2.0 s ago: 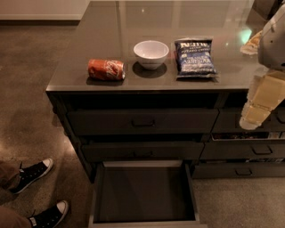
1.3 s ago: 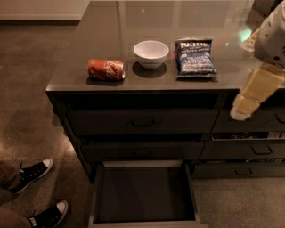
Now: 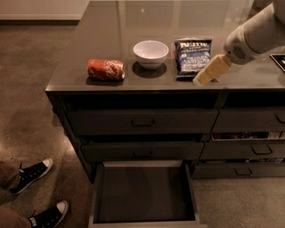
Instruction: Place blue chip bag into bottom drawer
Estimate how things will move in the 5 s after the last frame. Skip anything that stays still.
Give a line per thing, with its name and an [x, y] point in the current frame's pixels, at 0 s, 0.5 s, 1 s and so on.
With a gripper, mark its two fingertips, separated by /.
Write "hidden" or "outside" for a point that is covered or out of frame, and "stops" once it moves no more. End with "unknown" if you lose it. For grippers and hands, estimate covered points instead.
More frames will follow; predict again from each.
blue chip bag: [195, 58] [195, 58] [195, 58] [195, 58] [195, 58] [195, 58] [195, 58] [198, 58] [202, 58] [204, 57] [203, 55]
robot gripper: [197, 82]/[227, 43] [196, 79]/[227, 43] [195, 77]/[226, 43] [187, 70]/[219, 45] [179, 63]/[213, 45] [174, 63]/[209, 50] [172, 67]/[205, 56] [180, 64]/[204, 55] [189, 62]/[204, 54] [195, 60]/[204, 53] [195, 60]/[205, 52]

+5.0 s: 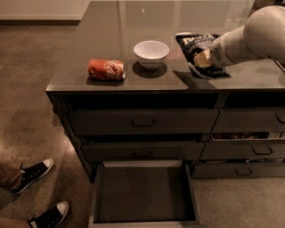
blue chip bag: [203, 55] [199, 60] [192, 67] [191, 72] [186, 87] [178, 124] [173, 153] [167, 164] [165, 170] [160, 179] [154, 190]
robot gripper: [195, 60]/[205, 52] [193, 68]/[205, 57] [187, 76]/[201, 63] [185, 81]/[200, 68] [182, 97]/[197, 81] [177, 132]/[190, 118] [173, 162]/[183, 149] [167, 172]/[177, 159] [163, 177]/[173, 166] [158, 186]/[167, 175] [151, 195]/[160, 186]

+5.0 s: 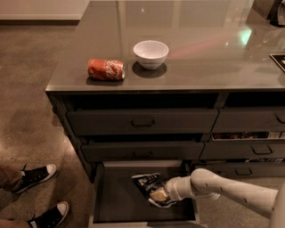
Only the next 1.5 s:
blue chip bag: [154, 190] [149, 195] [145, 198] [145, 198]
robot gripper: [151, 195]/[160, 186] [146, 200]/[155, 191] [142, 202]/[151, 195] [141, 203]/[151, 195]

